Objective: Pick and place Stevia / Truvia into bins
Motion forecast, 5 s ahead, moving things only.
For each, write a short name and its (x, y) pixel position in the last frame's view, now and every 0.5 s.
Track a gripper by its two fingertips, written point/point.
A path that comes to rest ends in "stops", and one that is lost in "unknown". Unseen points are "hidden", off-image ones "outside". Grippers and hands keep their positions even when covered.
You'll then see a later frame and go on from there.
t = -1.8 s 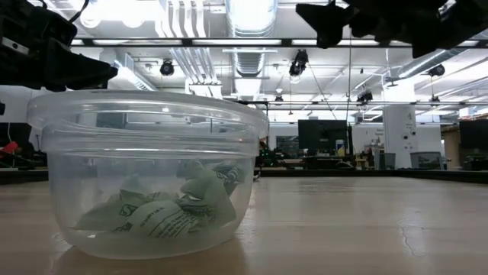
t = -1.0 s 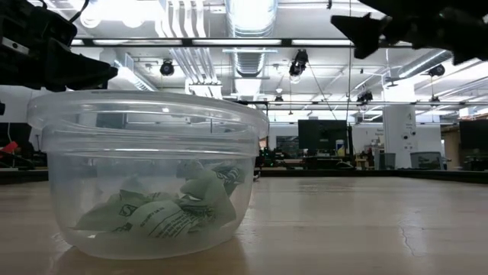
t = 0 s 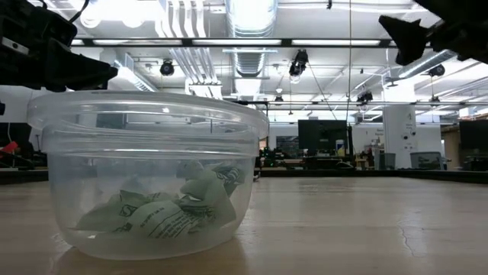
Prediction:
robot's left gripper: (111, 77)/(106, 75) (110, 79)/(105, 77) (111, 81)/(105, 81) (112, 77)/(108, 77) (112, 43)/(107, 41) outside outside outside (230, 33)/(233, 31) (247, 88)/(249, 88) (252, 125)/(255, 125)
robot's right gripper: outside/(377, 19) (393, 38)/(374, 57) (391, 59)/(374, 71) (392, 66)/(374, 74) stops

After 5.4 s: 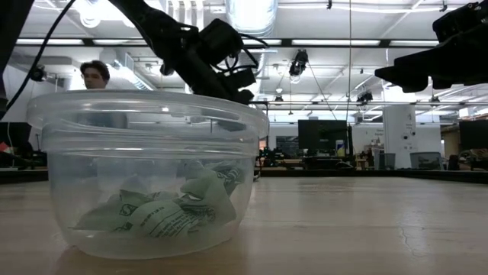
robot's left gripper: (255, 129)/(257, 129) (255, 128)/(257, 128) (253, 129)/(259, 129) (254, 127)/(263, 127) (247, 133)/(259, 131) (247, 150)/(260, 150) (256, 172)/(270, 174) (257, 174)/(268, 175) (266, 173)/(267, 173) (264, 137)/(264, 137) (228, 112)/(228, 112)

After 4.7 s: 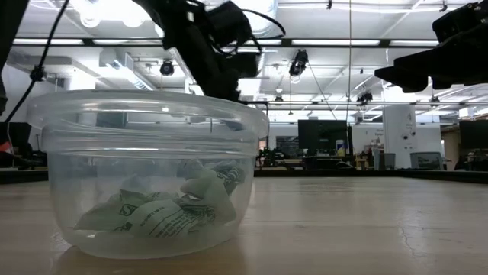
robot's left gripper: (250, 123)/(250, 123) (215, 100)/(215, 100) (173, 92)/(172, 92) (165, 106)/(164, 106) (156, 120)/(156, 120) (158, 121)/(154, 120) (167, 119)/(157, 116) (204, 97)/(209, 95) (211, 131)/(222, 130) (214, 146)/(228, 146) (209, 157)/(223, 159)

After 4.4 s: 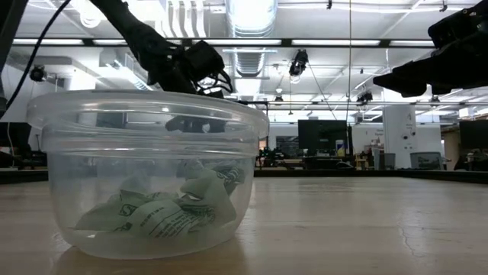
robot's left gripper: (217, 144)/(230, 143) (209, 157)/(223, 159) (208, 158)/(221, 160) (208, 159)/(222, 161) (209, 167)/(222, 169) (217, 171)/(230, 174) (215, 173)/(227, 176) (224, 175)/(224, 175) (229, 139)/(229, 139) (233, 102)/(233, 102) (223, 92)/(223, 92)

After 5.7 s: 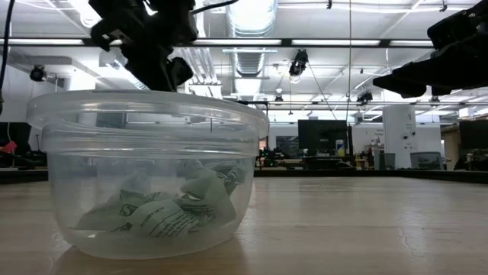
robot's left gripper: (180, 96)/(179, 95) (165, 109)/(164, 109) (163, 123)/(160, 122) (176, 121)/(169, 120) (209, 89)/(215, 90) (212, 104)/(224, 100) (218, 137)/(231, 139) (227, 150)/(241, 151) (225, 164)/(239, 166) (229, 170)/(242, 171) (241, 155)/(242, 155)

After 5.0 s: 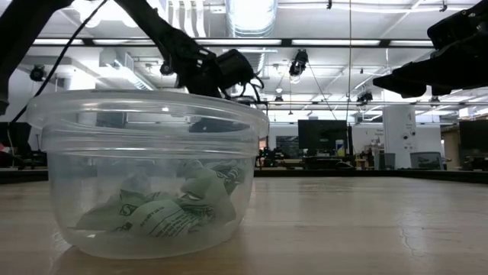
robot's left gripper: (241, 155)/(242, 155) (240, 137)/(240, 137) (225, 112)/(225, 112) (186, 92)/(186, 92) (166, 102)/(166, 102) (170, 110)/(170, 110) (165, 116)/(163, 116) (175, 112)/(172, 112) (237, 54)/(239, 49) outside outside

